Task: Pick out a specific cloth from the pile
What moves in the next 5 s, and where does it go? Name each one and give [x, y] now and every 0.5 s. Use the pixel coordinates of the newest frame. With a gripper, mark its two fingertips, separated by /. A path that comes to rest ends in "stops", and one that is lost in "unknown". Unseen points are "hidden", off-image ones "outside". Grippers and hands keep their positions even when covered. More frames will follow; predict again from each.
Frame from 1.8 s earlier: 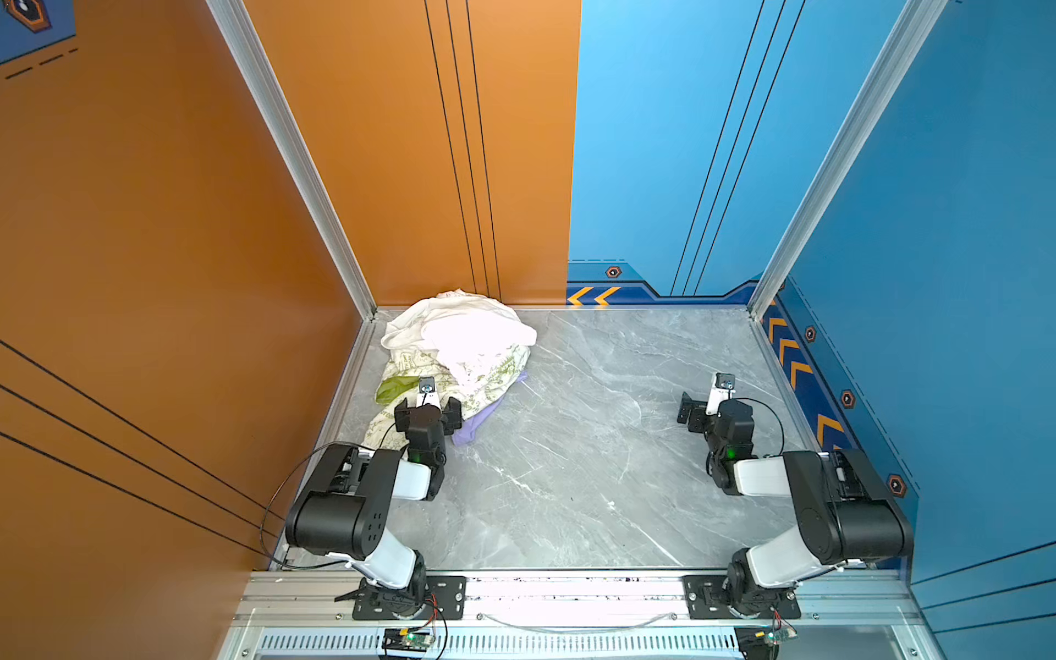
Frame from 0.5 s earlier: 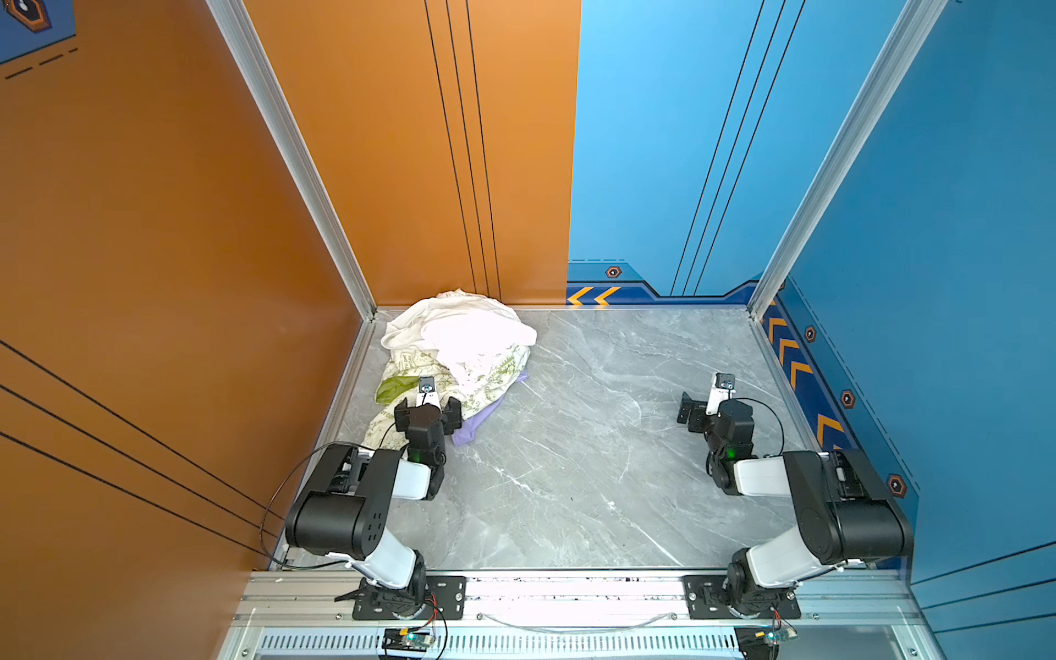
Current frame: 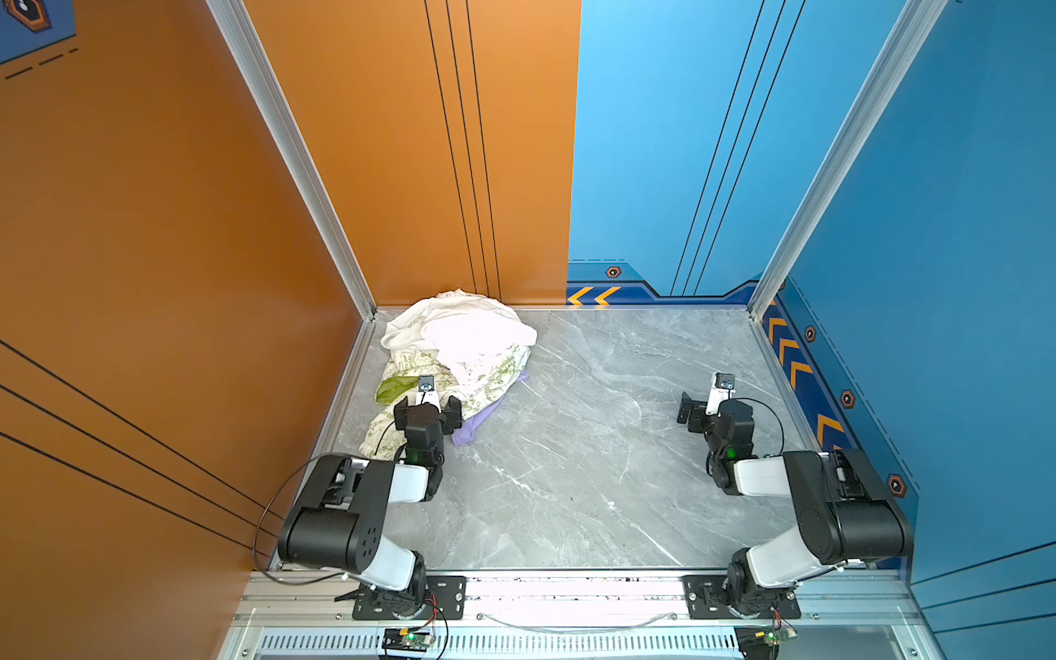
purple cloth: [475, 396] [475, 396] [475, 396] [475, 396] [475, 396] [475, 396] [475, 394] [475, 388] [475, 379] [474, 371] [472, 365]
robot's left gripper: [409, 397]/[450, 394] [390, 382]/[439, 375] [414, 436]/[454, 418] [431, 453]/[461, 434] [443, 450]/[464, 436] [451, 443]/[463, 434] [460, 433]/[461, 433] [455, 401]/[456, 400] [448, 371]/[449, 370] [442, 347]/[444, 346] [437, 318]/[439, 318]
robot's right gripper: [684, 395]/[726, 399] [686, 371]/[730, 373] [621, 396]/[656, 382] [595, 407]/[628, 389] [584, 411]/[617, 390] [576, 416]/[606, 391] stops

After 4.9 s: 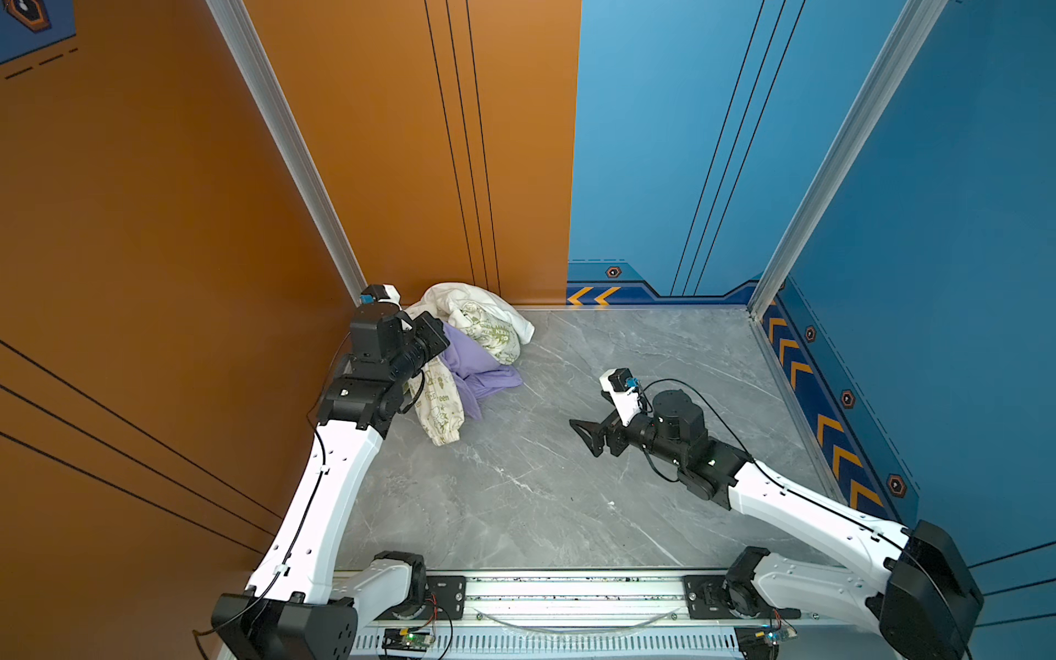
purple cloth: [472, 366] [470, 355] [495, 377] [535, 427] [549, 449] [549, 449] [549, 449] [547, 444] [541, 432] [529, 422] [531, 417]
white cloth: [465, 313] [466, 310] [462, 323] [462, 338] [469, 341] [470, 342] [470, 342] [470, 341] [467, 339] [458, 335] [453, 348]
green patterned cream cloth: [446, 370] [440, 356] [456, 389] [470, 430] [469, 436] [469, 436] [469, 436] [467, 431] [462, 419] [454, 406] [464, 412]
robot's left gripper: [438, 322]/[439, 321] [438, 287]/[439, 286] [496, 298]/[498, 298] [553, 387]/[576, 396] [501, 370]/[545, 386] [459, 395]/[503, 416] [451, 415]/[493, 439] [445, 417]/[489, 440] [440, 415]/[484, 438] stops
robot's right gripper: [571, 422]/[601, 395] [570, 424]/[600, 396] [572, 420]/[604, 394] [616, 392]/[657, 379] [589, 411]/[625, 395] [550, 452]/[575, 429] [549, 451]/[559, 442] [547, 425]/[549, 424] [525, 382]/[527, 380] [504, 367]/[506, 365] [507, 351]/[510, 349]

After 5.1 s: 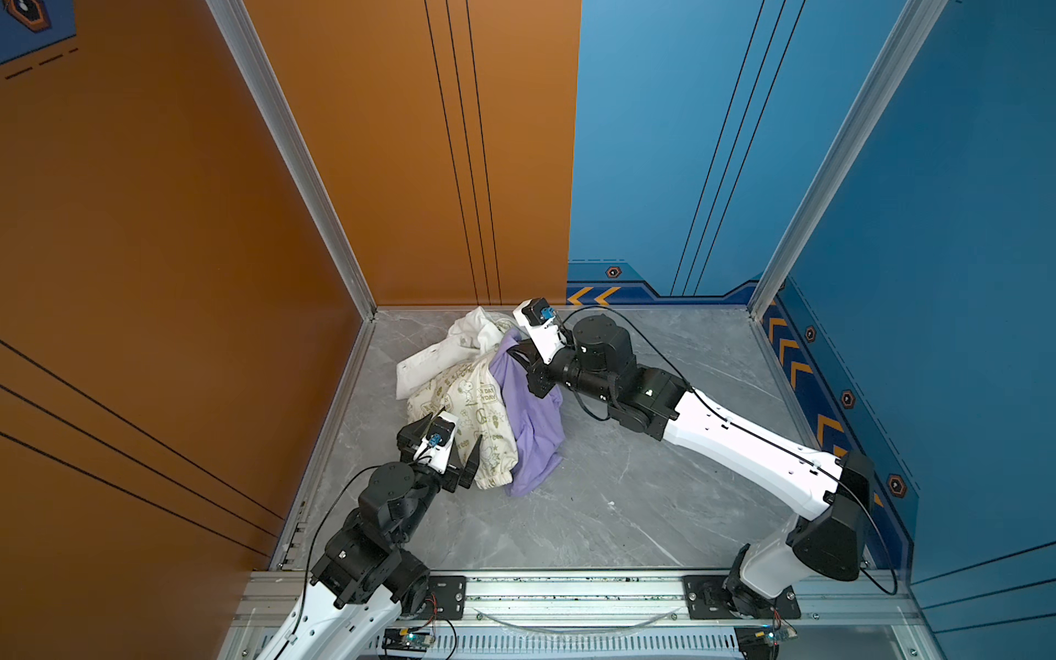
purple cloth: [531, 416] [526, 393] [547, 403] [590, 442] [596, 447] [593, 447] [586, 446] [574, 433] [537, 390] [521, 362] [526, 358]
white cloth: [452, 350] [450, 358] [464, 362] [491, 370] [495, 371] [495, 371] [495, 371] [491, 368] [465, 353] [454, 350] [457, 362]
green patterned cream cloth: [465, 413] [469, 410] [485, 427] [510, 446] [513, 449] [513, 449] [513, 449] [510, 444] [490, 404] [482, 386] [489, 415]
robot's right gripper: [507, 348]/[509, 346] [496, 311]/[498, 309] [552, 333]/[555, 331] [646, 387]/[681, 383] [602, 431]/[638, 423] [580, 455]/[614, 446] [567, 461]/[595, 456] [566, 445]/[569, 445] [527, 372]/[528, 372] [504, 362]/[505, 361] [528, 332]/[530, 331]

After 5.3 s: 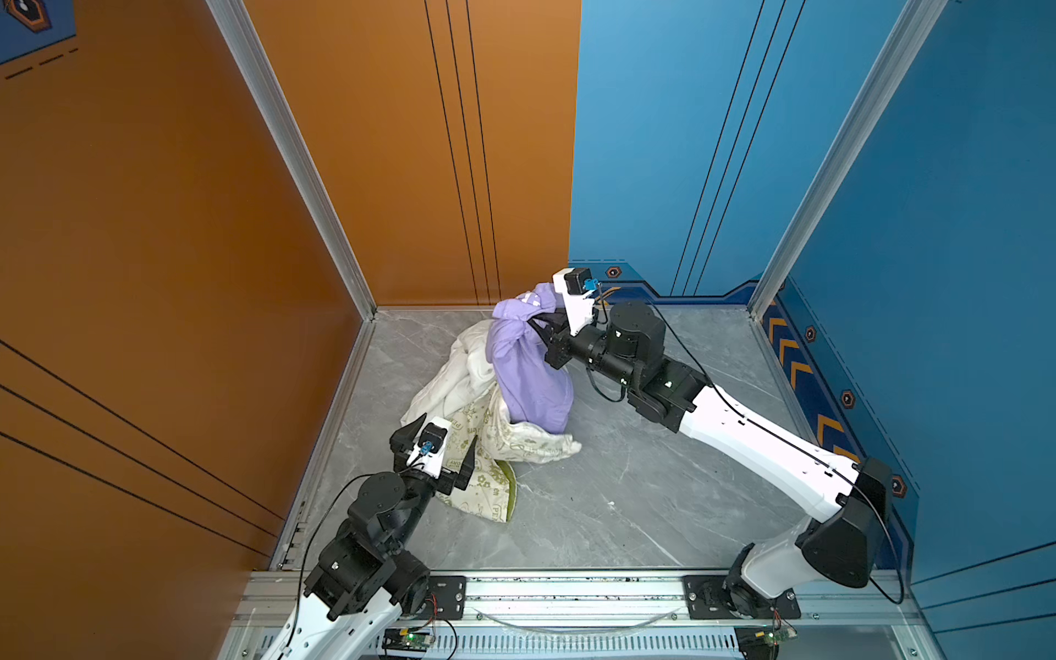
purple cloth: [531, 361] [556, 346] [634, 323] [670, 282] [678, 366] [687, 382] stops
white cloth: [460, 373] [462, 373] [475, 368] stops
robot's left gripper: [428, 416]/[475, 437] [429, 416]/[476, 438] [432, 417]/[479, 440] [433, 417]/[479, 440] [433, 416]/[479, 439] [433, 416]/[479, 439] [433, 416]/[479, 439] [432, 416]/[479, 439] [433, 412]/[480, 432] [395, 398]/[440, 394] [389, 408]/[430, 396]
robot's right gripper: [529, 313]/[531, 311] [573, 290]/[575, 288] [659, 268]/[662, 268] [707, 230]/[709, 231] [699, 362]/[731, 368] [673, 345]/[713, 352] [664, 387]/[700, 398] [664, 403]/[699, 419] [682, 363]/[718, 379] [690, 377]/[731, 384] [685, 404]/[726, 410]

